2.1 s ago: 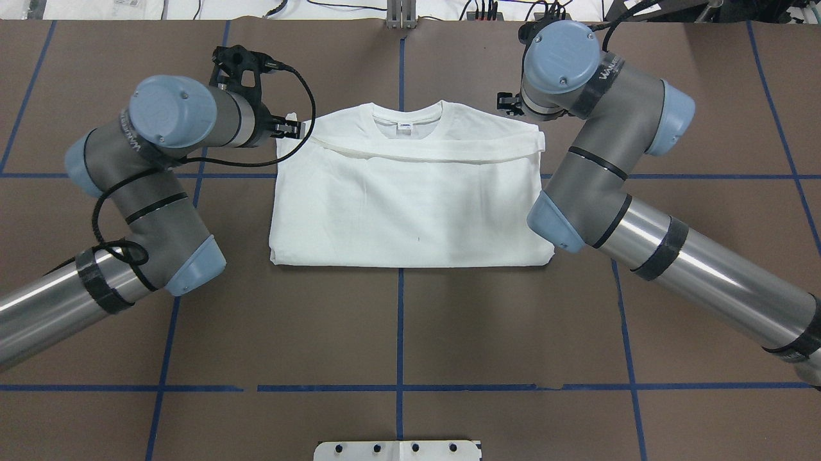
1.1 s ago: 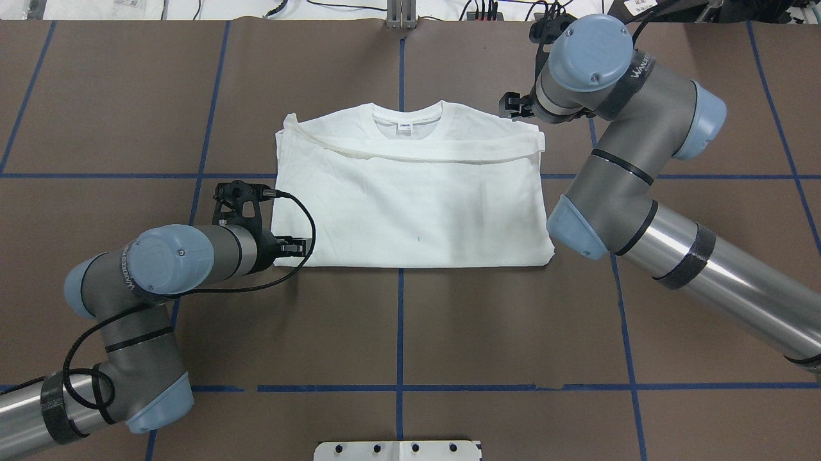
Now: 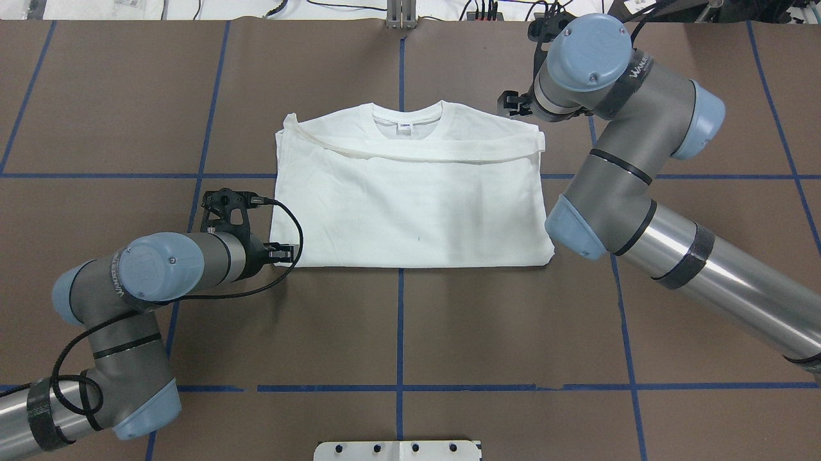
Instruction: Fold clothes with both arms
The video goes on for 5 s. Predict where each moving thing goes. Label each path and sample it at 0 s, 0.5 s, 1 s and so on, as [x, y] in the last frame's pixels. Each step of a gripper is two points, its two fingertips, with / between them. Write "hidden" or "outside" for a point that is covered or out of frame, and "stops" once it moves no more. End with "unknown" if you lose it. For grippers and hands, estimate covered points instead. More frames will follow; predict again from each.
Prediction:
white T-shirt: [409, 190] [409, 190] [402, 190] [349, 183] [320, 167] [318, 164] [318, 164] [318, 164] [318, 164] [318, 164] [330, 171]
robot's left gripper: [266, 248]/[295, 250] [283, 249]/[284, 249] [273, 240]/[274, 241] [199, 152]/[200, 152] [205, 87]/[206, 87] [209, 75]/[218, 78] [190, 78]/[231, 96] [184, 85]/[226, 102] stops
robot's right gripper: [513, 115]/[563, 114] [514, 115]/[564, 114] [513, 116]/[563, 116] [510, 118]/[559, 117] [502, 122]/[552, 122] [492, 131]/[541, 131] [449, 170]/[494, 183] [417, 190]/[451, 206] [417, 200]/[445, 213] [422, 205]/[439, 212] [430, 206]/[431, 206]

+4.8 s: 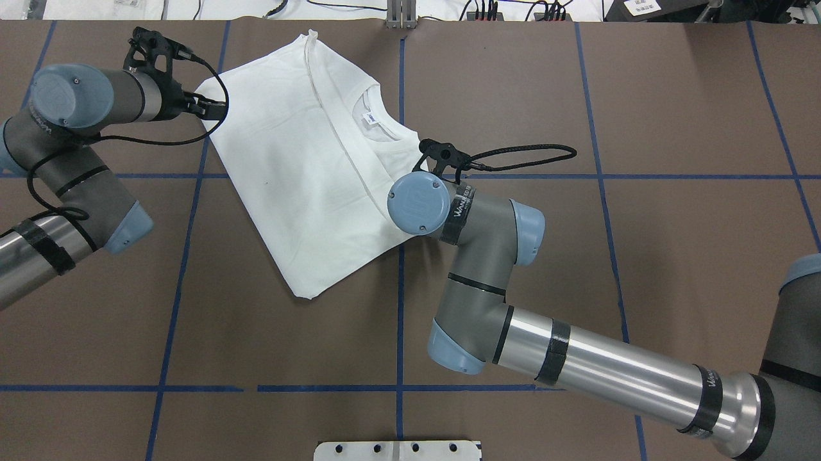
white T-shirt: [318, 164] [349, 182] [378, 201] [380, 219] [381, 228] stops
robot's right gripper: [428, 207]/[429, 207] [460, 210]/[461, 211] [487, 251]/[488, 251] [462, 309]/[463, 309] [449, 315]/[462, 318] [441, 281]/[489, 287] [417, 276]/[468, 271] [395, 287]/[442, 279] [408, 300]/[455, 291] [413, 311]/[459, 302] [429, 308]/[474, 296]

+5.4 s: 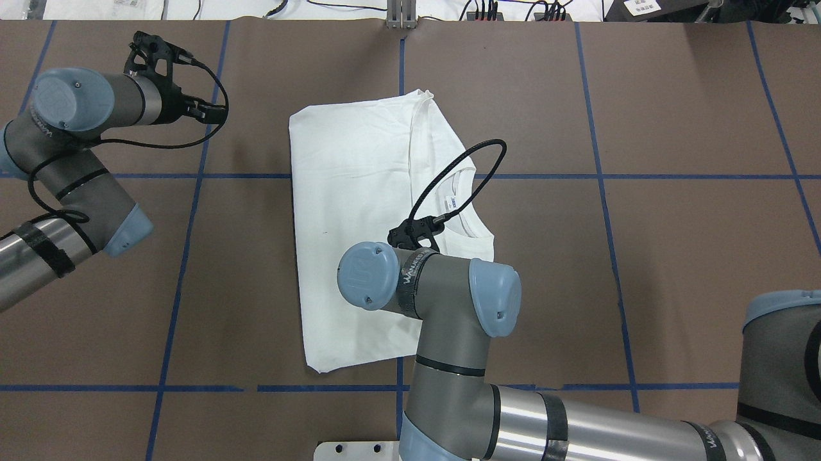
robot's left gripper: [183, 93]/[223, 111] [182, 94]/[223, 111] [183, 95]/[223, 112] [187, 92]/[228, 109] [193, 125]/[233, 138] [214, 175]/[251, 186] [227, 211]/[267, 218] [272, 278]/[319, 280] [291, 335]/[338, 338] [296, 350]/[340, 354] [309, 351]/[334, 353]
robot's right gripper: [441, 302]/[485, 288] [485, 300]/[531, 285] [525, 295]/[574, 279] [497, 270]/[548, 255] [520, 267]/[569, 258] [524, 259]/[574, 256] [525, 265]/[575, 267] [520, 271]/[569, 276] stops

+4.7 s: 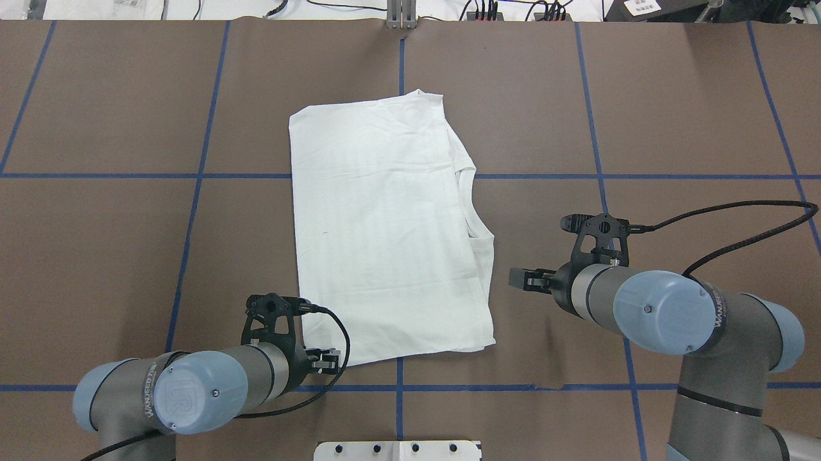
robot's left gripper: [301, 351]/[339, 354] [308, 351]/[334, 354] [310, 351]/[331, 353] [321, 348]/[322, 348] [323, 340]/[323, 340] [326, 339]/[327, 339] stops
robot's right gripper: [518, 275]/[568, 279] [518, 275]/[568, 280] [519, 276]/[568, 280] [508, 275]/[557, 282] [459, 300]/[506, 319] [451, 321]/[495, 345] [451, 325]/[493, 351] [446, 328]/[486, 353] [446, 330]/[475, 349] [459, 338]/[460, 338] [461, 327]/[462, 328]

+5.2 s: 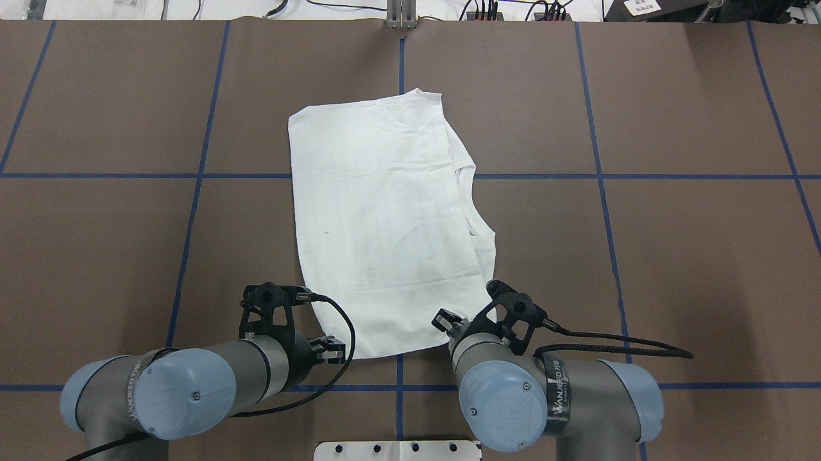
white T-shirt: [387, 228] [395, 257] [395, 277] [393, 247] [392, 232] [389, 224] [388, 221] stops
robot's left gripper: [332, 341]/[333, 341] [332, 354]/[332, 354] [319, 346]/[320, 346] [324, 261]/[324, 261] [316, 182]/[316, 182] [317, 164]/[318, 164] [312, 166]/[313, 166] [304, 159]/[321, 163] [280, 163]/[325, 175] [282, 170]/[327, 183] [282, 169]/[327, 183]
robot's right gripper: [463, 326]/[464, 326] [472, 357]/[473, 357] [475, 360]/[477, 361] [470, 296]/[472, 297] [451, 228]/[452, 228] [432, 183]/[433, 184] [428, 174]/[429, 174] [414, 161]/[425, 167] [398, 161]/[441, 180] [404, 178]/[444, 194] [425, 187]/[445, 195]

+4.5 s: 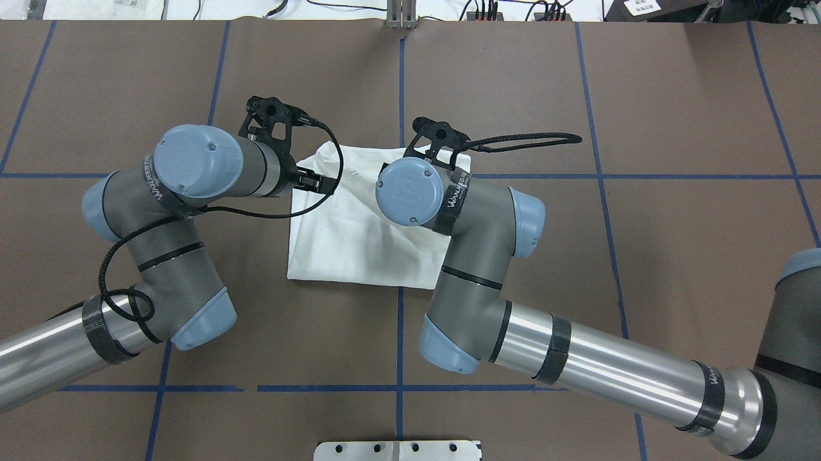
white T-shirt: [387, 218] [387, 218] [389, 217] [393, 214] [395, 213] [395, 213] [395, 213] [391, 208] [374, 200] stops
robot's left gripper: [282, 170]/[327, 183] [282, 169]/[327, 183] [282, 169]/[327, 182] [279, 171]/[324, 184] [285, 171]/[329, 181] [309, 164]/[346, 166] [330, 160]/[354, 159] [332, 142]/[333, 142] [299, 142]/[300, 142] [273, 141]/[290, 145] [144, 109]/[186, 133]
robot's right gripper: [405, 178]/[445, 195] [427, 187]/[445, 195] [450, 178]/[451, 178] [452, 156]/[461, 159] [421, 131]/[465, 144] [466, 130]/[514, 138] [476, 134]/[525, 141] [475, 134]/[525, 141] [475, 135]/[524, 142] [479, 135]/[528, 142] [565, 130]/[616, 128]

